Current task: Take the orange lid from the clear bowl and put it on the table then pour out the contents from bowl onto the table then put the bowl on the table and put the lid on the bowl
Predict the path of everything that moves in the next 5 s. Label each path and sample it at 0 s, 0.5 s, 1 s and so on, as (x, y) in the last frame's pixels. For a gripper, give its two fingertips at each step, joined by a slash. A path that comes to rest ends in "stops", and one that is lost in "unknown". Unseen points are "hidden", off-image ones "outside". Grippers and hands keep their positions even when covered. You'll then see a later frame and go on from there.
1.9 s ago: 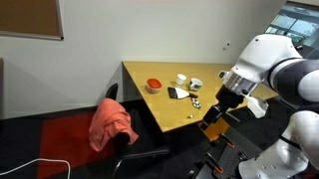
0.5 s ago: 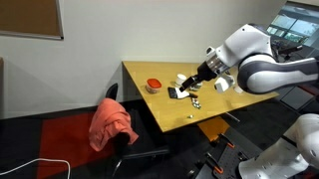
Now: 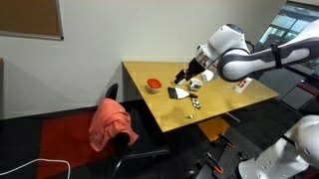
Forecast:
gripper: (185, 79)/(176, 82) (184, 78)/(174, 81) (175, 75)/(165, 77) (169, 74)/(160, 75) (168, 75)/(159, 77) (164, 77)/(155, 78) (159, 78)/(151, 79) (157, 79)/(150, 80) (155, 81)/(149, 81) (153, 82)/(148, 82) (152, 83)/(147, 83)

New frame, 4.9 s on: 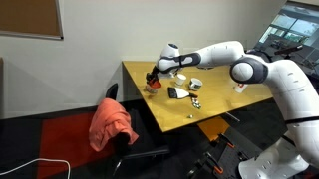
orange lid: (154, 84) (154, 84) (153, 84) (153, 82) (156, 78) (162, 74) (164, 80) (166, 91) (164, 104) (161, 107) (161, 107)
gripper: (152, 83)/(147, 83) (151, 84)/(146, 85) (149, 85)/(148, 85) (149, 84)/(148, 84) (149, 77)/(149, 77) (156, 71)/(156, 71) (160, 78)/(159, 78) (161, 95)/(161, 95) (164, 100)/(163, 100) (165, 103)/(164, 103) (163, 98)/(160, 98)

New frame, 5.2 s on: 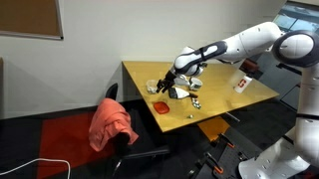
clear plastic bowl: (154, 87) (154, 87) (154, 87) (154, 87) (154, 87) (154, 87) (154, 87) (153, 87) (155, 85) (158, 83) (167, 87)
small wrapped candy: (150, 89) (150, 89) (150, 89) (150, 89) (150, 89) (150, 89) (150, 89) (150, 89) (151, 88) (154, 86) (162, 90)
small wrapped candy: (152, 91) (152, 91) (152, 91) (152, 91) (152, 91) (152, 91) (152, 91) (152, 91) (153, 89) (156, 87) (164, 91)
small wrapped candy: (154, 91) (154, 91) (154, 91) (154, 91) (154, 91) (154, 91) (154, 91) (154, 91) (156, 90) (159, 88) (167, 92)
gripper: (162, 92)/(157, 92) (164, 83)/(155, 82) (161, 83)/(151, 82) (160, 83)/(150, 83) (158, 85)/(149, 84) (155, 84)/(146, 83) (152, 86)/(144, 86) (148, 87)/(146, 87) (148, 85)/(147, 85) (152, 83)/(151, 83) (160, 86)/(159, 86)

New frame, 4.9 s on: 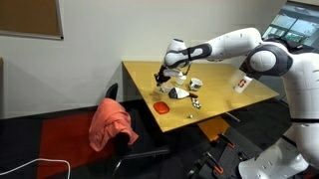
clear plastic bowl: (166, 87) (173, 90) (174, 90) (179, 91) (184, 93) (183, 95) (183, 95) (184, 95) (185, 95) (184, 95) (182, 95)
small wrapped candy: (161, 89) (169, 92) (170, 93) (175, 94) (179, 95) (179, 96) (179, 96) (181, 97) (183, 98) (182, 98) (180, 98)
small wrapped candy: (163, 91) (171, 94) (172, 94) (177, 95) (181, 97) (181, 97) (181, 98) (183, 98) (184, 99) (183, 99) (181, 99)
small wrapped candy: (166, 91) (173, 95) (174, 95) (179, 96) (183, 97) (184, 98) (184, 99) (185, 99) (187, 99) (185, 99) (184, 99)
gripper: (159, 86)/(158, 86) (167, 88)/(165, 88) (167, 89)/(166, 89) (171, 89)/(170, 90) (181, 91)/(179, 91) (179, 92)/(178, 92) (181, 93)/(180, 92) (183, 92)/(182, 90) (186, 89)/(186, 88) (184, 90)/(184, 88) (183, 89)/(183, 88)

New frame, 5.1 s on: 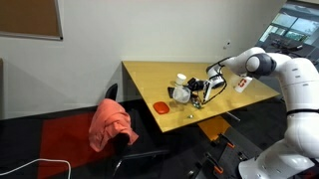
clear plastic bowl: (181, 94) (184, 93) (184, 93) (183, 93) (177, 91) (172, 89) (169, 87) (173, 86) (171, 89) (168, 90) (165, 89)
small wrapped candy: (179, 98) (182, 100) (182, 110) (184, 116) stops
gripper: (183, 89)/(183, 87) (185, 86)/(186, 85) (185, 87)/(186, 85) (184, 86)/(185, 85) (174, 86)/(175, 85) (165, 86)/(165, 84) (167, 84)/(166, 83) (169, 82)/(168, 82) (166, 87)/(165, 87) (165, 89)/(164, 89) (162, 88)/(161, 88)

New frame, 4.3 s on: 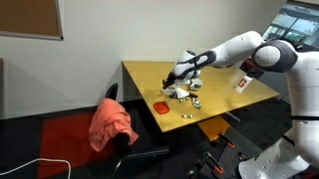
clear plastic bowl: (169, 90) (166, 90) (163, 89) (160, 89) stops
gripper: (165, 88)/(164, 89) (164, 88)/(163, 89) (160, 88)/(159, 88) (159, 88)/(156, 88) (160, 86)/(153, 86) (165, 86)/(157, 87) (172, 90)/(164, 91) (174, 91)/(166, 93) (177, 95)/(169, 97) (179, 99)/(171, 101) (178, 99)/(170, 101)

